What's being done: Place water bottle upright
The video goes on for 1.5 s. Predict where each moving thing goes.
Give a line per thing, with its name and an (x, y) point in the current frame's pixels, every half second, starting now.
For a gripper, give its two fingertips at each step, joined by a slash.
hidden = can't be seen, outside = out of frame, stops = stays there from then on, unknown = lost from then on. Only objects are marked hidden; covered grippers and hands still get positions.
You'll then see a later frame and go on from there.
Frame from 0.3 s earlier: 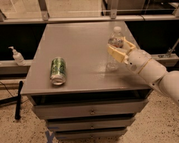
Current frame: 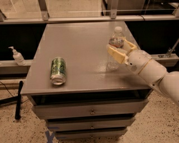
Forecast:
robot gripper: (107, 47)/(124, 39) (103, 55)/(129, 37) (105, 58)/(134, 38) (125, 62)/(154, 42)

